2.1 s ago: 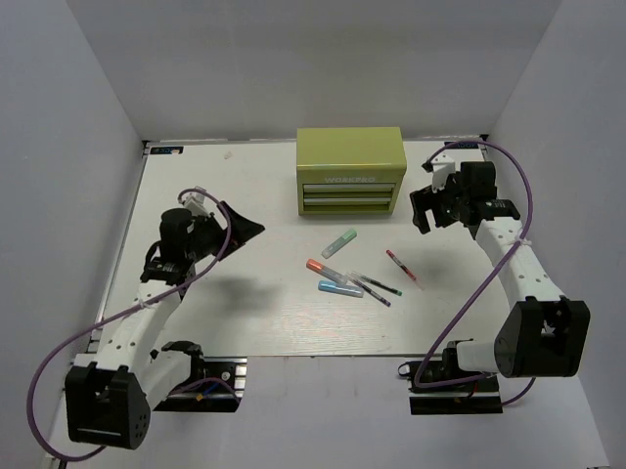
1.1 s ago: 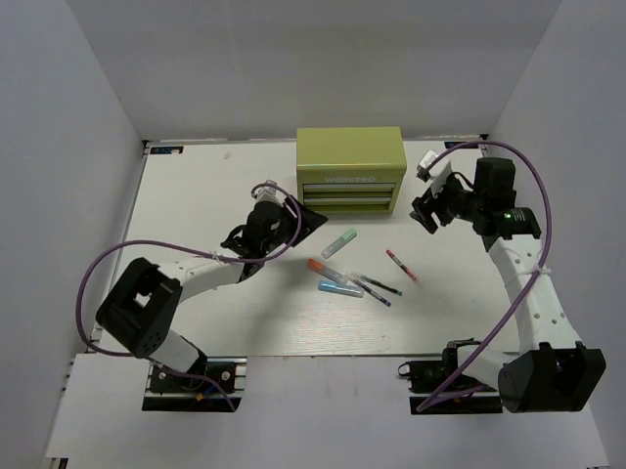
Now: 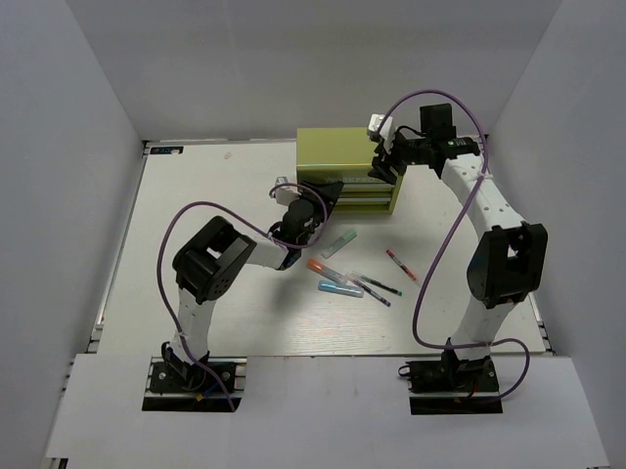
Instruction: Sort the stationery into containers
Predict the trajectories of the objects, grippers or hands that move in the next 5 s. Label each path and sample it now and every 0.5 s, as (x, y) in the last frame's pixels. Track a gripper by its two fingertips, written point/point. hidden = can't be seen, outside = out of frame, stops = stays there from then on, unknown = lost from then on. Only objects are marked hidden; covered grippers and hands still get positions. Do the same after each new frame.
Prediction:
robot's left gripper: (334, 196)/(341, 183) (340, 194)/(344, 183) (343, 187)/(344, 182) (343, 184)/(343, 183) (343, 189)/(343, 187) (344, 203)/(344, 201) (341, 216)/(342, 208) (337, 229)/(339, 217) (319, 241)/(327, 232) (300, 254)/(326, 245) (295, 264)/(319, 258)
robot's right gripper: (368, 174)/(375, 152) (371, 174)/(378, 152) (372, 176)/(378, 156) (373, 178)/(377, 158) (372, 172)/(378, 152) (372, 171)/(379, 152) (371, 172)/(380, 150) (373, 182)/(382, 157) (387, 213)/(401, 185) (400, 277)/(408, 266) (400, 276)/(410, 266)

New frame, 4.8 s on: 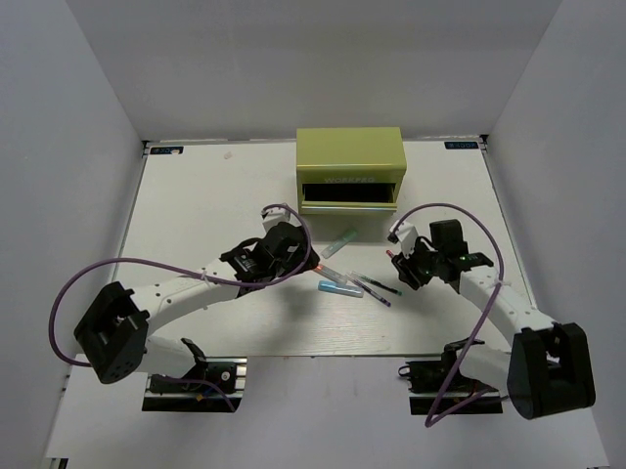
red pen: (404, 269) (403, 269) (398, 270) (389, 254) (367, 190) hidden hidden hidden hidden hidden hidden
purple pen: (369, 290) (369, 290) (369, 290) (369, 290) (369, 290) (369, 290) (369, 290) (369, 290) (369, 290) (368, 291) (362, 301)
robot's left gripper: (299, 262)/(318, 257) (295, 262)/(321, 256) (299, 256)/(326, 253) (303, 251)/(327, 254) (309, 258)/(331, 262) (323, 253)/(347, 264) (367, 263)/(375, 274) (381, 264)/(387, 279) (376, 277)/(381, 293) (380, 276)/(382, 285) (382, 287)/(383, 289)
robot's right gripper: (400, 277)/(409, 266) (401, 277)/(410, 267) (400, 274)/(400, 274) (391, 249)/(391, 249) (365, 186)/(365, 186) (358, 188)/(359, 180) (394, 220)/(395, 220) (417, 220)/(422, 217) (419, 223)/(425, 219) (416, 234)/(421, 230) (414, 238)/(420, 234)

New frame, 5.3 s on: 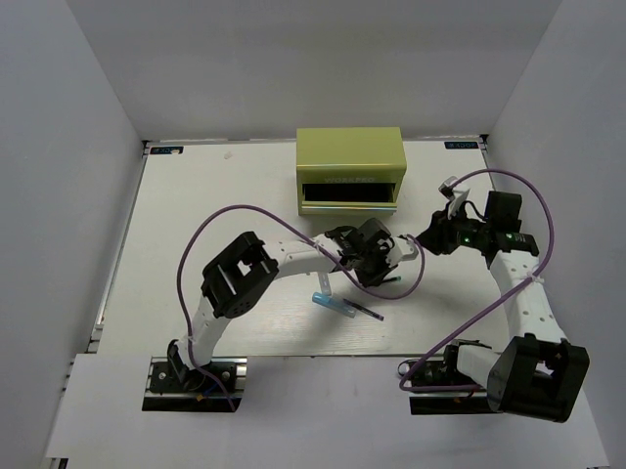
dark green pen: (376, 282) (370, 210) hidden hidden hidden hidden hidden hidden hidden hidden hidden
robot's left gripper: (378, 281)/(379, 283) (364, 220)/(364, 222) (358, 182)/(358, 183) (355, 181)/(356, 185) (350, 170)/(361, 194) (305, 200)/(334, 212) (279, 253)/(309, 247) (272, 258)/(300, 247) (272, 261)/(299, 248) (276, 269)/(304, 256) (282, 280)/(310, 270)
robot's right gripper: (415, 239)/(421, 234) (418, 235)/(425, 230) (417, 241)/(425, 233) (412, 251)/(424, 236) (400, 273)/(410, 247) (378, 298)/(378, 283) (366, 307)/(368, 290) (361, 311)/(365, 295) (358, 299)/(359, 296) (364, 288)/(365, 286) (346, 206)/(347, 204)

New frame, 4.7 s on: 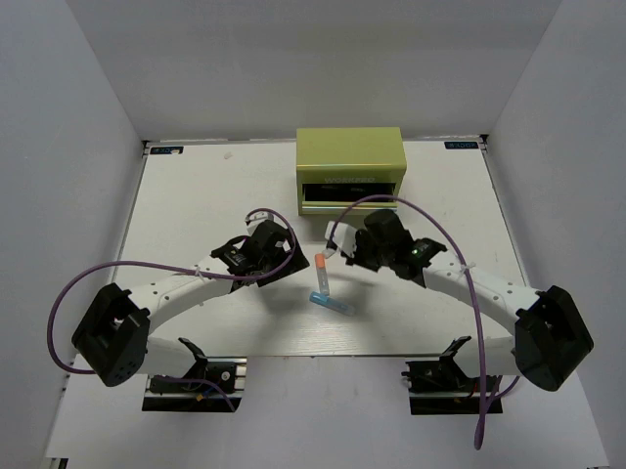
robot's left gripper: (280, 275)/(307, 263) (283, 280)/(311, 271) (287, 275)/(315, 267) (292, 273)/(319, 266) (303, 252)/(329, 244) (311, 229)/(327, 216) (328, 217)/(334, 208) (333, 204)/(338, 193) (335, 202)/(337, 193) (338, 199)/(339, 193) (338, 204)/(339, 199)
robot's right gripper: (355, 255)/(356, 253) (347, 196)/(348, 194) (350, 193)/(353, 180) (350, 223)/(350, 223) (353, 209)/(353, 209) (355, 193)/(355, 193) (357, 176)/(363, 160) (360, 170)/(368, 154) stops

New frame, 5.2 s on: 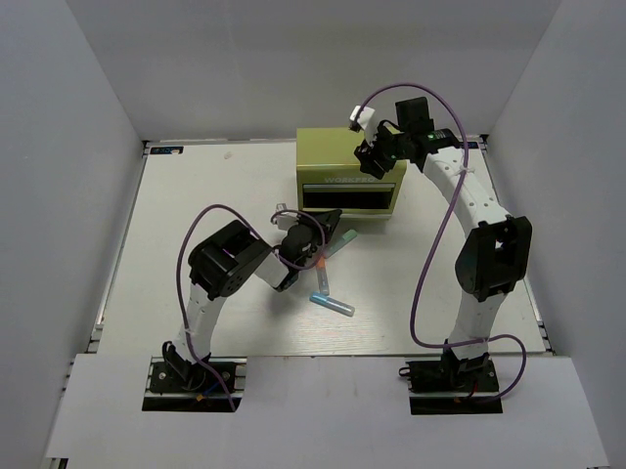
green highlighter: (339, 243) (339, 243) (339, 243) (339, 243) (339, 243) (339, 243) (342, 246) (346, 247) (348, 237) hidden (348, 209)
robot's left gripper: (338, 215)/(339, 211) (337, 226)/(341, 215) (337, 224)/(343, 213) (298, 252)/(312, 236) (264, 258)/(283, 241) (258, 262)/(279, 245) (257, 262)/(279, 245) (265, 266)/(289, 252) (282, 267)/(307, 257) (305, 253)/(332, 246) (306, 261)/(333, 254)
robot's right gripper: (362, 170)/(371, 153) (362, 172)/(373, 152) (370, 199)/(378, 177) (369, 254)/(362, 232) (347, 258)/(334, 237) (342, 252)/(332, 238) (341, 254)/(334, 244) (350, 269)/(347, 262) (343, 230)/(343, 222) (347, 209)/(348, 201) (349, 205)/(352, 189)

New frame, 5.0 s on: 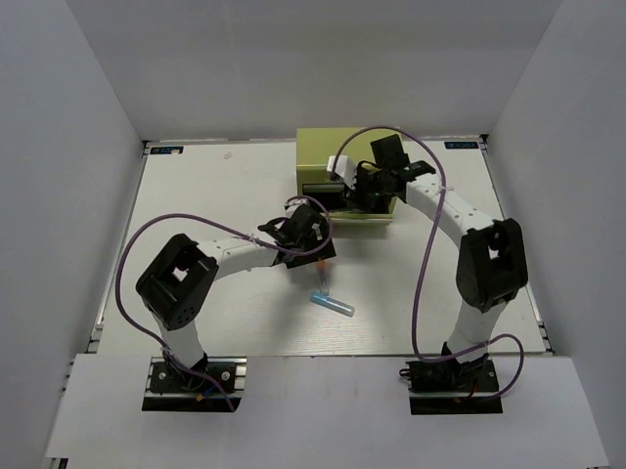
orange highlighter: (322, 274) (322, 274) (325, 269) (335, 245) (343, 221) hidden hidden hidden hidden hidden hidden
robot's left gripper: (306, 261)/(333, 254) (316, 265)/(336, 261) (321, 264)/(329, 263) (339, 235)/(346, 238) (363, 198)/(367, 207) (355, 193)/(356, 201) (354, 184)/(362, 214) (314, 187)/(339, 209) (247, 234)/(279, 230) (231, 246)/(261, 236) (245, 244)/(276, 238)
robot's right gripper: (349, 205)/(352, 189) (364, 216)/(376, 192) (384, 215)/(405, 196) (392, 213)/(414, 193) (394, 218)/(416, 199) (395, 221)/(417, 201) (392, 235)/(409, 214) (375, 274)/(378, 248) (336, 305)/(336, 282) (334, 306)/(337, 288) (330, 297)/(331, 289)

